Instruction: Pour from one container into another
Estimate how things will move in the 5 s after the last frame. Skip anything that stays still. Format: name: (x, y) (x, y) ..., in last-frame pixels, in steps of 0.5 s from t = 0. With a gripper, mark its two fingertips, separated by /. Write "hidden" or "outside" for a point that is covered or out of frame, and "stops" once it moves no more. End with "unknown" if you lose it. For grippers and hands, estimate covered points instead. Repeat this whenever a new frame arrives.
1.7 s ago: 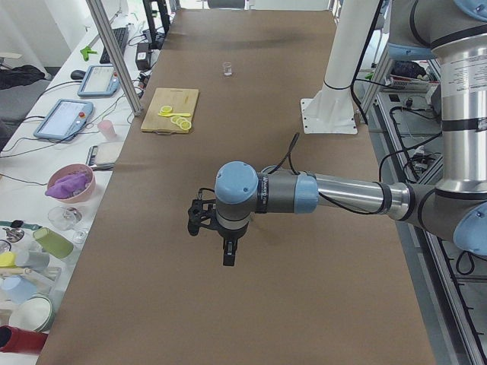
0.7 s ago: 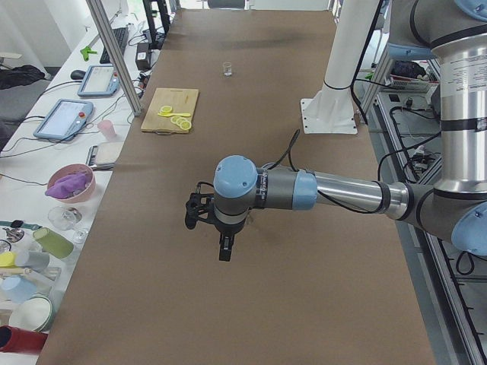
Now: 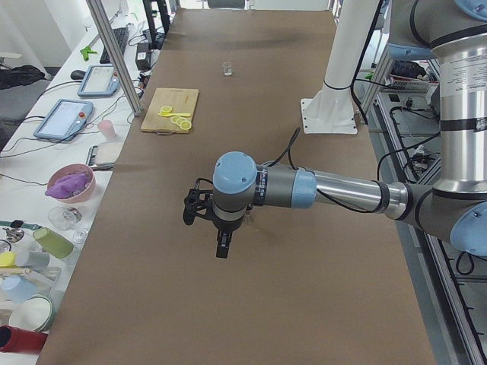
robot's left gripper: (222, 252)/(227, 224) (219, 250)/(223, 222) (214, 246)/(219, 217) (209, 242)/(214, 213) (202, 233)/(209, 206) (198, 217)/(205, 192) (203, 199)/(209, 176) (210, 191)/(216, 170) (219, 192)/(225, 171) (226, 195)/(233, 174) (226, 200)/(231, 177)
robot's right gripper: outside outside outside outside outside outside outside outside (238, 3)/outside (237, 11)/(229, 6) (238, 30)/(229, 25)

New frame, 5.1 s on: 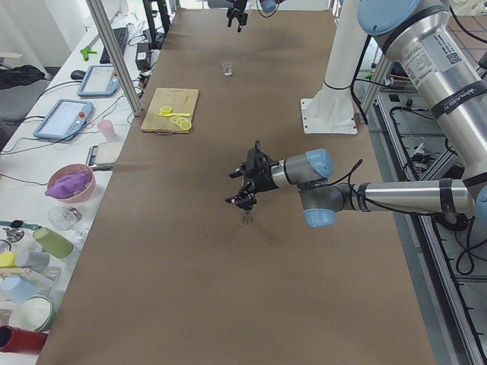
robot's left gripper: (226, 200)/(230, 178) (227, 204)/(231, 183) (229, 204)/(234, 183) (231, 207)/(236, 186) (233, 207)/(237, 187) (233, 210)/(237, 191) (234, 213)/(238, 194) (237, 215)/(240, 196) (237, 216)/(240, 197) (237, 218)/(240, 200) (238, 220)/(241, 202)
robot's right gripper: (238, 34)/(230, 29) (236, 48)/(227, 43) (234, 59)/(225, 54) (233, 62)/(223, 58) (232, 66)/(222, 61) (230, 69)/(220, 64) (230, 70)/(221, 65) (231, 71)/(223, 67) stops

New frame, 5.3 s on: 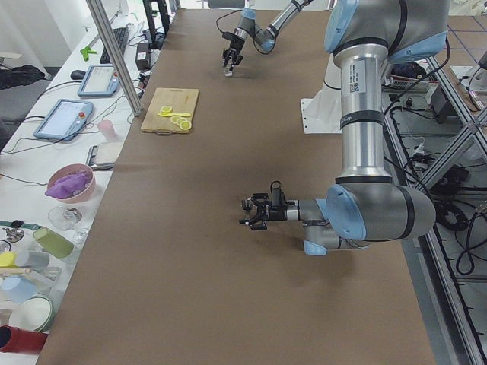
steel double-cone jigger: (247, 211) (247, 210) (246, 209) (246, 208) (247, 191) (248, 173) (247, 159) (244, 147) (236, 133) (228, 121) (217, 111)
small clear glass cup: (229, 70) (225, 60) (220, 49) (216, 39) (215, 36) (215, 32) (215, 29) (214, 30) (214, 33) stops
robot's left gripper: (239, 221)/(241, 203) (240, 220)/(242, 204) (239, 214)/(239, 209) (239, 210)/(240, 206) (239, 198)/(240, 194) (239, 175)/(240, 172) (239, 163)/(240, 159) (234, 151)/(235, 148) (227, 137)/(228, 134) (217, 121)/(218, 119) (207, 113)/(208, 111)
robot's right gripper: (230, 72)/(224, 69) (228, 68)/(222, 66) (224, 54)/(218, 51) (218, 40)/(212, 38) (215, 35)/(208, 33) (215, 28)/(208, 27) (219, 31)/(211, 29) (217, 30)/(208, 27) (218, 38)/(209, 36) stops

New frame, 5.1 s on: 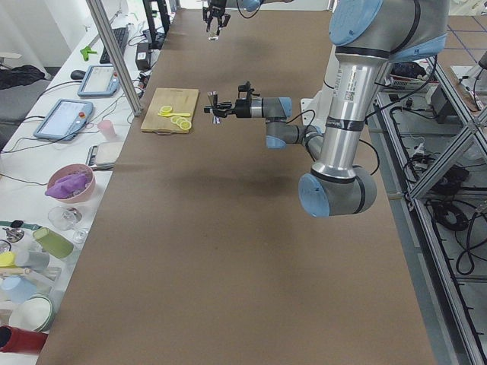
steel double-cone jigger: (215, 108) (199, 97) (187, 85) (185, 70) (195, 62) (202, 56) (203, 53) (204, 51) (205, 48) stops
small clear glass cup: (213, 33) (215, 33) (216, 31) (213, 30) (206, 28) (202, 27) (203, 26) (204, 24) stops
robot's left gripper: (204, 111)/(205, 109) (190, 100)/(192, 99) (176, 87)/(177, 87) (174, 73)/(176, 73) (186, 65)/(188, 65) (195, 58)/(197, 58) (196, 55)/(197, 55) (196, 53)/(198, 54) (196, 52)/(198, 52) stops
robot's right gripper: (217, 36)/(208, 34) (218, 36)/(210, 33) (220, 35)/(211, 32) (217, 33)/(208, 30) (210, 32)/(200, 29) (206, 31)/(196, 28) (209, 28)/(200, 26) stops

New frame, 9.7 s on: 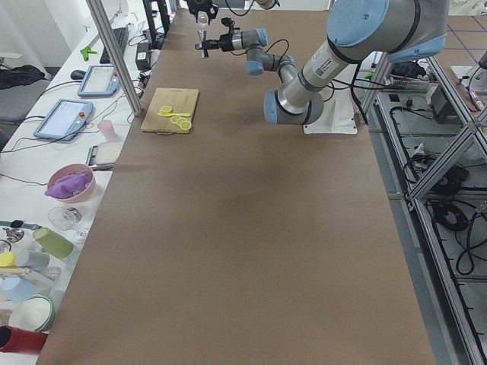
steel double-cone jigger: (204, 44) (203, 44) (203, 44) (202, 44) (202, 44) (202, 44) (202, 44) (202, 43) (200, 44) (198, 52) (195, 68)
small clear glass cup: (202, 20) (202, 20) (202, 20) (202, 20) (202, 20) (203, 19) (203, 18) (202, 14) (203, 10) (205, 11) (209, 18)
robot's left gripper: (195, 48)/(197, 48) (195, 47)/(196, 48) (194, 47)/(196, 48) (194, 47)/(196, 48) (194, 47)/(196, 48) (194, 47)/(196, 48) (194, 47)/(196, 48) (194, 46)/(195, 47) (192, 46)/(193, 46) (188, 52)/(190, 52) (185, 68)/(186, 68)
robot's right gripper: (208, 26)/(198, 24) (208, 25)/(197, 23) (207, 26)/(197, 24) (207, 25)/(197, 23) (207, 25)/(197, 23) (207, 25)/(197, 23) (209, 24)/(198, 22) (207, 20)/(197, 18) (207, 14)/(197, 12) (210, 14)/(201, 11) (214, 22)/(207, 18)

